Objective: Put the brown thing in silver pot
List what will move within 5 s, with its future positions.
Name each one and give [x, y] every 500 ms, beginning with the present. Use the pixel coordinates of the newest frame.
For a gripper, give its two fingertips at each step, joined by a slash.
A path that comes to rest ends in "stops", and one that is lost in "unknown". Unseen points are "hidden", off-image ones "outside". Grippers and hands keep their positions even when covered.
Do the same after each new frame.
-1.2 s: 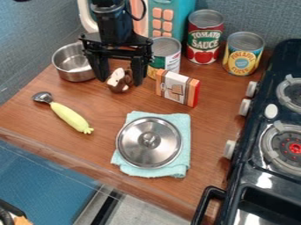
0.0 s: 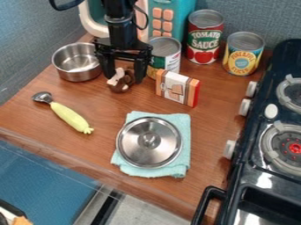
brown plush monkey toy: [121, 80] [120, 79] [120, 79] [118, 69] [115, 52] [106, 35] [90, 29] [77, 34] [69, 41] [69, 53] [73, 61]
black robot gripper: [110, 78]/[139, 83] [109, 82]/[135, 86] [108, 87]/[131, 90] [106, 79]/[127, 82] [103, 64]/[123, 66] [96, 48]/[114, 49] [81, 41]/[98, 41] [68, 45]/[84, 45] [60, 52]/[76, 52] [55, 59]/[77, 59] [52, 61]/[81, 60]

